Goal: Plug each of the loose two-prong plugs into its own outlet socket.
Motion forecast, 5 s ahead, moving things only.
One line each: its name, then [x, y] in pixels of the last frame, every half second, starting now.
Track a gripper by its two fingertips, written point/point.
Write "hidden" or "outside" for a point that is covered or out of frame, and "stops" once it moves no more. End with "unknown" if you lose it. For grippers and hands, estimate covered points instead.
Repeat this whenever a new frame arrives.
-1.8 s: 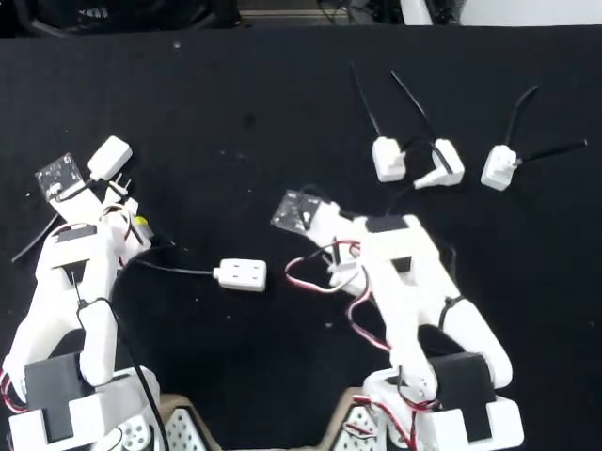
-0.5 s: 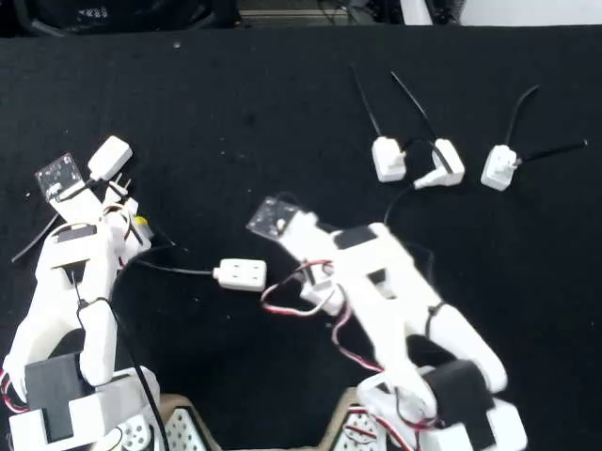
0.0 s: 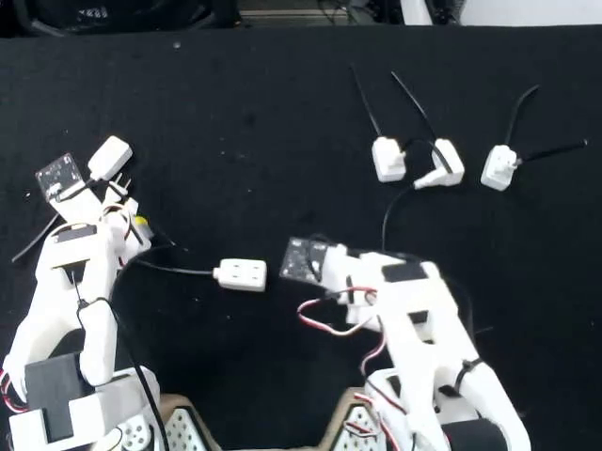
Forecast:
left gripper: [117, 225]/[139, 218] [117, 225]/[139, 218] [117, 225]/[139, 218] [117, 225]/[139, 218] [116, 226]/[139, 218] [117, 229]/[144, 220] [128, 231]/[163, 218] [153, 234]/[190, 227] [169, 235]/[205, 234] stops
right gripper: [346, 281]/[342, 296] [333, 281]/[329, 296] [340, 278]/[335, 293] [341, 279]/[337, 294] [332, 279]/[327, 294] [285, 274]/[277, 292] [243, 279]/[233, 297] [229, 281]/[219, 299] [223, 275]/[212, 288] [220, 265]/[209, 270] [221, 265]/[209, 269]

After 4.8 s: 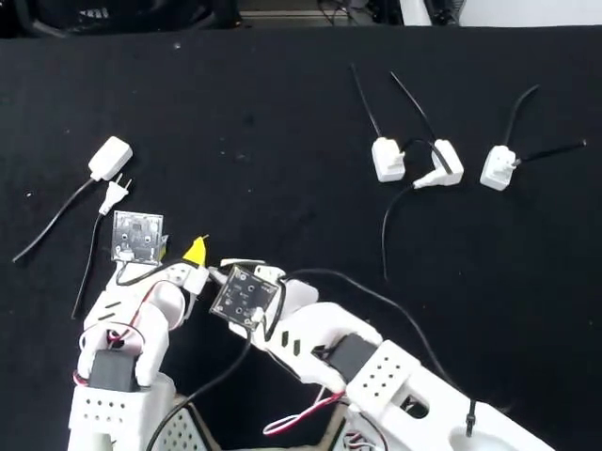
left gripper: [167, 235]/[204, 236] [167, 232]/[203, 232] [167, 229]/[202, 227] [168, 233]/[203, 233] [170, 238]/[204, 238] [170, 236]/[204, 237] [145, 233]/[179, 225] [169, 236]/[203, 236] stops
right gripper: [221, 265]/[209, 270] [220, 264]/[209, 268] [219, 263]/[209, 266] [219, 262]/[208, 264] [218, 261]/[208, 261] [218, 258]/[208, 257] [214, 259]/[203, 260] [215, 268]/[206, 275] stops

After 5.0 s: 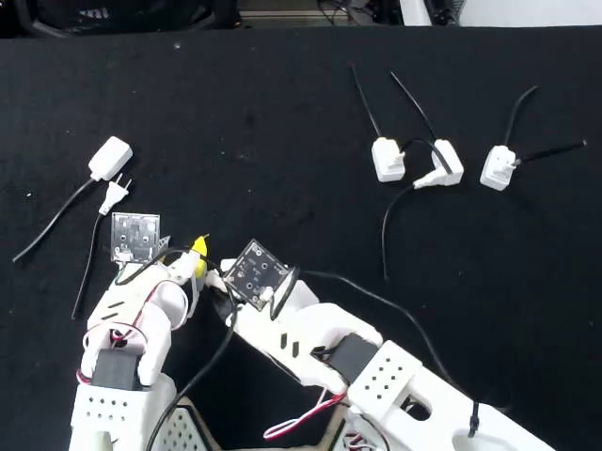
left gripper: [169, 236]/[203, 236] [150, 234]/[184, 230] [134, 230]/[168, 223] [131, 223]/[165, 217] [130, 223]/[164, 217] [129, 223]/[164, 217] [129, 223]/[164, 217] [129, 223]/[164, 217] [129, 223]/[164, 217] [129, 223]/[164, 217] [122, 224]/[156, 216]
right gripper: [216, 268]/[206, 274] [244, 243]/[233, 245] [269, 225]/[256, 225] [282, 235]/[264, 241] [283, 245]/[258, 248] [276, 257]/[248, 255] [267, 267]/[237, 262] [254, 271]/[226, 265] [256, 277]/[227, 271] [259, 286]/[230, 277] [257, 286]/[230, 277]

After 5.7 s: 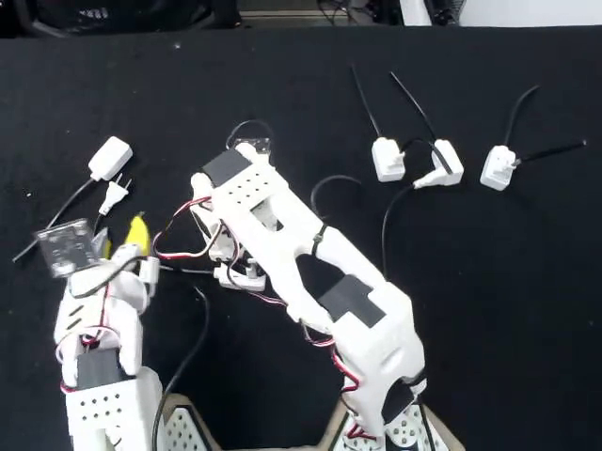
white outlet socket with black cord: [241, 276] [241, 277] [241, 277] [240, 278] [246, 284] [247, 288] stops
left gripper: [107, 227]/[139, 215] [97, 231]/[128, 216] [88, 234]/[117, 217] [84, 236]/[113, 217] [84, 236]/[113, 217] [84, 236]/[113, 217] [84, 236]/[113, 217] [84, 236]/[113, 217] [84, 236]/[113, 217] [84, 236]/[113, 217] [88, 234]/[118, 216]
right gripper: [252, 277]/[229, 272] [253, 278]/[230, 272] [254, 280]/[231, 273] [255, 282]/[233, 276] [266, 277]/[246, 269] [268, 271]/[250, 261] [277, 260]/[261, 256] [297, 242]/[283, 249] [312, 239]/[298, 251] [322, 245]/[309, 258] [316, 248]/[303, 261]

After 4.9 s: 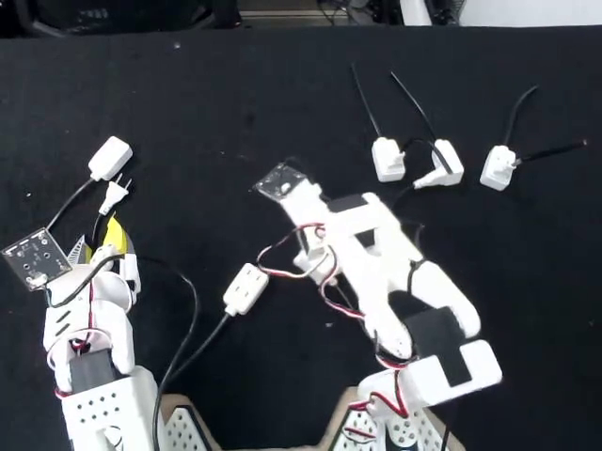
left gripper: [84, 236]/[113, 217] [107, 227]/[140, 214] [107, 227]/[140, 214] [128, 224]/[161, 214] [148, 221]/[183, 214] [158, 217]/[193, 214] [160, 219]/[195, 217] [149, 223]/[183, 219] [146, 224]/[180, 219] [134, 234]/[169, 226] [98, 263]/[127, 254]
right gripper: [325, 247]/[311, 259] [280, 252]/[267, 266] [234, 262]/[220, 277] [232, 266]/[218, 282] [231, 271]/[216, 287] [220, 268]/[206, 281] [214, 269]/[202, 275] [237, 261]/[226, 264] [294, 259]/[281, 270] [275, 253]/[251, 259] [267, 268]/[242, 260]

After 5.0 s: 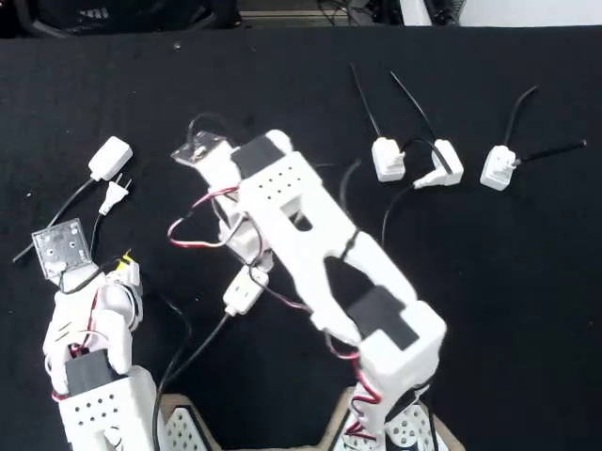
white outlet socket with black cord: [245, 289] [245, 289] [245, 289] [245, 289] [245, 289] [246, 290] [246, 290] [246, 292] [247, 293] [269, 295] [269, 295]
left gripper: [98, 263]/[127, 254] [96, 264]/[126, 254] [96, 264]/[125, 255] [96, 264]/[125, 255] [96, 264]/[125, 255] [94, 265]/[123, 255] [90, 266]/[118, 256] [88, 267]/[116, 256] [88, 267]/[116, 256] [88, 267]/[116, 256] [71, 272]/[97, 258]
right gripper: [267, 268]/[242, 260] [262, 277]/[237, 266] [261, 277]/[236, 268] [261, 273]/[238, 267] [261, 270]/[239, 265] [262, 270]/[239, 264] [262, 275]/[240, 267] [260, 278]/[238, 270] [262, 283]/[239, 273] [284, 285]/[262, 279] [259, 257]/[240, 269]

